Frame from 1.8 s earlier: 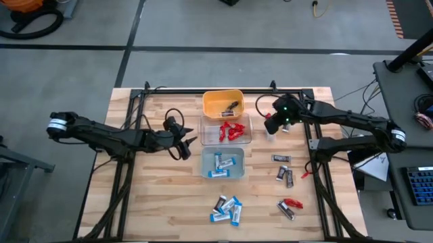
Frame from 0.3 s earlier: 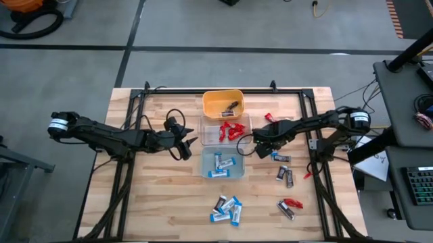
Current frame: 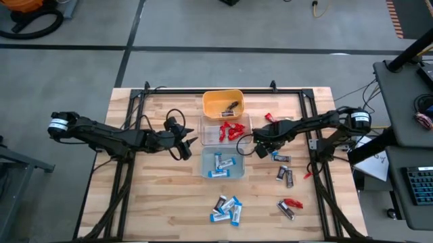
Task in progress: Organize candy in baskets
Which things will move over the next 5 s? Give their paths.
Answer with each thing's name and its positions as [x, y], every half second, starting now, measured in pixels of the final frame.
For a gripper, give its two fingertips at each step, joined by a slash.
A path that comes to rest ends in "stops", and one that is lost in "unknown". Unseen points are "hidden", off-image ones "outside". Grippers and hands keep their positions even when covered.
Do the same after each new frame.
blue and white candy bar: [273, 149] hidden [248, 138] [233, 151] [229, 163] [231, 167] stops
robot's left gripper: [194, 130]/[197, 137] [195, 133]/[198, 139] [200, 136]/[202, 144] [201, 153]/[202, 161] [200, 160]/[201, 168] [203, 164]/[204, 172] [204, 161]/[205, 170] [206, 159]/[207, 168] stops
robot's right gripper: [270, 147]/[272, 145] [269, 137]/[269, 137] [247, 142]/[247, 141] [229, 157]/[229, 156] [227, 159]/[228, 154] [240, 171]/[241, 167] [269, 186]/[272, 183] [292, 180]/[295, 177] [288, 176]/[295, 171] [286, 178]/[292, 174] [288, 179]/[289, 178]

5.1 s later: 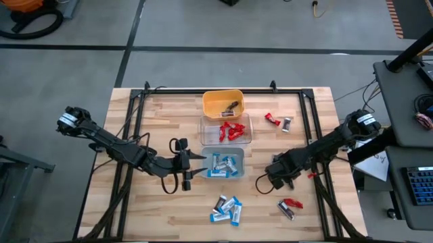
brown and silver candy bar: [290, 180] hidden hidden [228, 125] [224, 113] hidden [220, 107] stops
robot's left gripper: [206, 158]/[207, 167] [206, 158]/[207, 167] [206, 158]/[208, 167] [206, 157]/[207, 165] [203, 148]/[206, 156] [202, 138]/[204, 144] stops
robot's right gripper: [288, 179]/[289, 179] [281, 176]/[282, 175] [250, 153]/[251, 152] [224, 116]/[225, 115] [229, 92]/[230, 92] [224, 96]/[225, 95] [223, 98]/[227, 93] [243, 111]/[247, 105] [257, 119]/[262, 113] [270, 115]/[276, 109] [270, 122]/[276, 116]

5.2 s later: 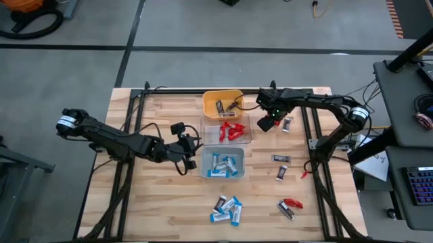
red wrapped candy: [272, 119] hidden hidden [263, 95] [247, 98] [230, 110] [221, 116] [213, 136] stops
robot's right gripper: [270, 123]/[275, 118] [272, 124]/[277, 121] [274, 122]/[274, 122] [266, 104]/[266, 103] [247, 102]/[248, 101] [229, 113]/[229, 113] [221, 120]/[221, 120] [219, 124]/[221, 120] [225, 125]/[227, 120] [248, 115]/[252, 111] [270, 122]/[274, 119]

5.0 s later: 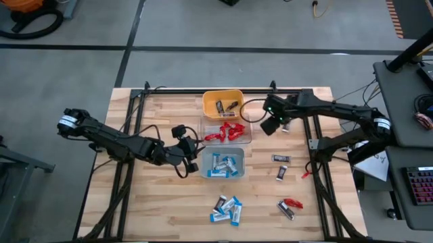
robot's right gripper: [272, 122]/[276, 119] [281, 149]/[283, 145] [274, 160]/[275, 153] [279, 161]/[280, 153] [277, 160]/[279, 151] [277, 161]/[279, 153] [277, 160]/[278, 156] [275, 159]/[275, 159] [270, 158]/[270, 158] [279, 162]/[279, 162] [281, 158]/[286, 156]

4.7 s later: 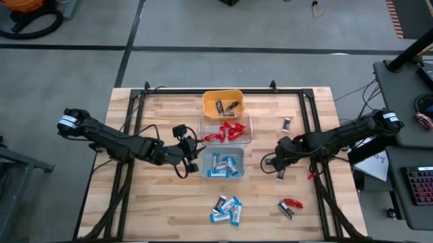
brown and silver candy bar: [274, 161] [273, 161] [273, 161] [272, 161] [271, 160] [268, 156] [265, 153] [264, 151] [260, 151] [257, 152] [255, 153]
robot's right gripper: [282, 161]/[283, 161] [281, 159]/[287, 157] [278, 160]/[283, 158] [275, 161]/[280, 159] [278, 160]/[279, 160] [272, 155]/[272, 155] [267, 149]/[267, 149] [264, 147]/[264, 147] [262, 143]/[262, 143] [263, 124]/[263, 124] [267, 138]/[267, 138]

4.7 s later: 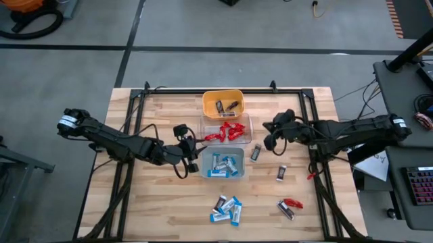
brown and silver candy bar: [256, 153] [255, 153] [254, 153] [254, 155] [254, 159] [254, 159] [254, 159] [254, 159] [253, 159] [254, 167] [256, 178]
robot's right gripper: [263, 124]/[263, 124] [265, 144]/[265, 144] [256, 148]/[256, 148] [255, 153]/[255, 153] [255, 153]/[255, 153] [260, 163]/[260, 163] [258, 149]/[258, 149] [260, 158]/[260, 158] [258, 150]/[258, 150] [263, 165]/[263, 165] [260, 175]/[260, 175]

